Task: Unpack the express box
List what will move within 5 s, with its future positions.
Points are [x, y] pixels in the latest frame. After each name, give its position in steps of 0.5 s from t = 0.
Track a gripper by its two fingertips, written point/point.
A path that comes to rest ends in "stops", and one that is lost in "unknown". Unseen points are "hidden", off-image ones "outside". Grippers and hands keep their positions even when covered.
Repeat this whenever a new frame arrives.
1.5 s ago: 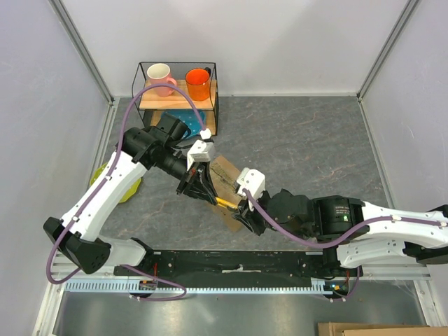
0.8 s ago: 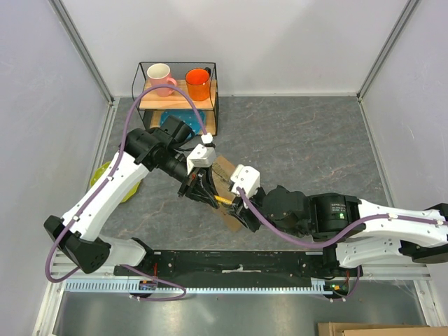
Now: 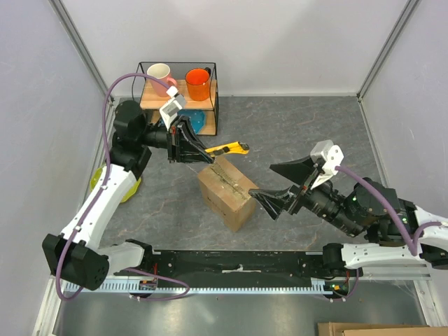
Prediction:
taped cardboard box: [228, 193] [228, 193] [228, 193] [228, 193] [228, 193] [228, 193] [228, 193] [229, 193] [225, 190] [219, 187] [215, 185]
yellow utility knife: [227, 149] [225, 149] [222, 149] [219, 149] [221, 153] [250, 159] [279, 186] [275, 194] [269, 182] [268, 171] [271, 163]
robot's left gripper: [214, 158]/[213, 159] [208, 158]/[208, 158] [208, 161]/[207, 162] [206, 165]/[206, 165] [207, 165]/[206, 167] [211, 134]/[213, 160] [224, 190]/[214, 217] [233, 187]/[221, 213] [234, 174]/[230, 201] [223, 169]/[225, 196] [223, 164]/[225, 191]
robot's right gripper: [247, 189]/[267, 166] [214, 167]/[232, 148] [192, 163]/[203, 147] [197, 152]/[200, 148] [199, 153]/[201, 150] [248, 155]/[251, 154] [270, 186]/[272, 186] [268, 190]/[270, 191] [263, 176]/[265, 177] [255, 165]/[257, 166] [265, 159]/[267, 159]

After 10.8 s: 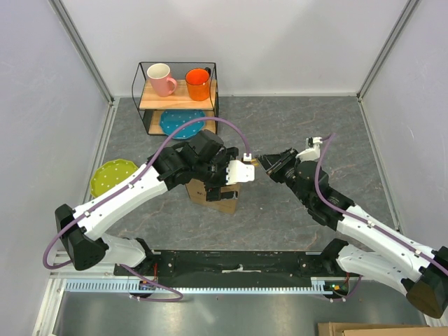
yellow utility knife: [265, 161] [265, 161] [265, 161] [265, 161] [265, 161] [262, 163] [258, 169] [255, 172] [255, 171] [255, 174] [254, 176]
robot's left gripper: [230, 168]/[229, 195] [229, 169]/[229, 196] [229, 168]/[229, 195] [229, 168]/[229, 195] [230, 168]/[230, 195] [234, 165]/[234, 192] [232, 165]/[231, 192] [218, 171]/[213, 199] [217, 163]/[212, 189] stops
robot's right gripper: [258, 156]/[259, 157] [257, 156]/[258, 157] [259, 156]/[260, 157] [258, 156]/[259, 157] [256, 156]/[257, 157] [253, 158]/[254, 159] [246, 166]/[247, 167] [245, 167]/[247, 168] [245, 166]/[246, 167] [244, 169]/[245, 170] [246, 175]/[247, 176]

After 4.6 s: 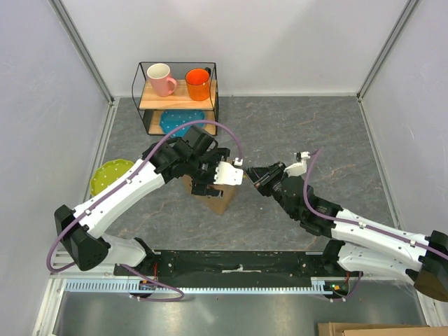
taped cardboard box: [210, 183] [210, 182] [209, 182] [209, 182] [204, 181] [208, 183] [211, 178] [211, 172] [205, 176] stops
yellow utility knife: [255, 175] [254, 177] [253, 178] [253, 180] [244, 177] [250, 180] [245, 197] [250, 215] [256, 193] [250, 194] [249, 185]
robot's left gripper: [218, 165]/[214, 190] [221, 165]/[217, 190] [213, 165]/[211, 189] [217, 167]/[214, 190] [211, 167]/[208, 190] [215, 168]/[213, 191] [218, 164]/[217, 186] [220, 157]/[221, 177] [210, 171]/[207, 188] [209, 172]/[206, 187] [213, 172]/[209, 186]
robot's right gripper: [244, 170]/[245, 171] [248, 176]/[249, 177] [238, 173]/[239, 174] [242, 176]/[243, 177] [232, 173]/[233, 174] [239, 178]/[240, 179] [237, 203]/[238, 204] [246, 227]/[247, 228] [252, 205]/[254, 204] [250, 209]/[252, 208] [245, 199]/[247, 197]

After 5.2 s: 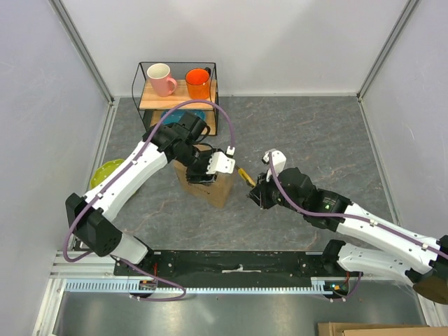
taped cardboard box: [203, 176] [205, 177] [205, 178] [201, 183] [200, 192] [209, 195] [215, 202] [212, 195] [212, 190] [215, 192] [218, 193]
yellow utility knife: [249, 181] [252, 150] [232, 142] [230, 152] [234, 168] [242, 163] [251, 156] [265, 159] [266, 160] [267, 167] [275, 178]
robot's left gripper: [213, 172]/[210, 185] [211, 173]/[207, 191] [211, 173]/[206, 192] [209, 171]/[205, 196] [210, 175]/[207, 201] [220, 177]/[211, 204] [215, 194]/[200, 218] [217, 193]/[203, 215] [216, 183]/[204, 202] [217, 188]/[205, 207] [218, 186]/[208, 206]
robot's right gripper: [248, 193]/[250, 192] [248, 156]/[250, 155] [230, 147]/[232, 146] [223, 162]/[225, 162] [225, 178]/[227, 177] [239, 172]/[241, 172] [247, 167]/[250, 166] [265, 170]/[268, 170] [265, 172]/[267, 172] [264, 177]/[266, 176] [272, 191]/[274, 190]

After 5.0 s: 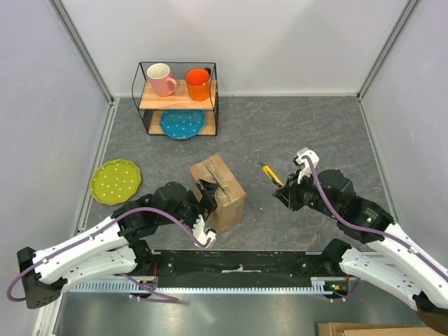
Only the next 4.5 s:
taped cardboard box: [218, 193] [216, 186] [206, 172] [207, 177] [210, 182] stops
yellow utility knife: [276, 179] [267, 178] [261, 190] hidden hidden hidden hidden [243, 188] stops
robot's left gripper: [218, 186]/[208, 206] [216, 180]/[208, 201] [206, 167]/[203, 190] [207, 162]/[207, 189] [201, 141]/[208, 168] [203, 140]/[208, 167] [202, 146]/[207, 173] stops
robot's right gripper: [273, 192]/[275, 190] [271, 190]/[273, 188] [269, 197]/[270, 194] [261, 189]/[262, 186] [260, 192]/[261, 189] [261, 190]/[261, 187] [255, 189]/[256, 186] stops

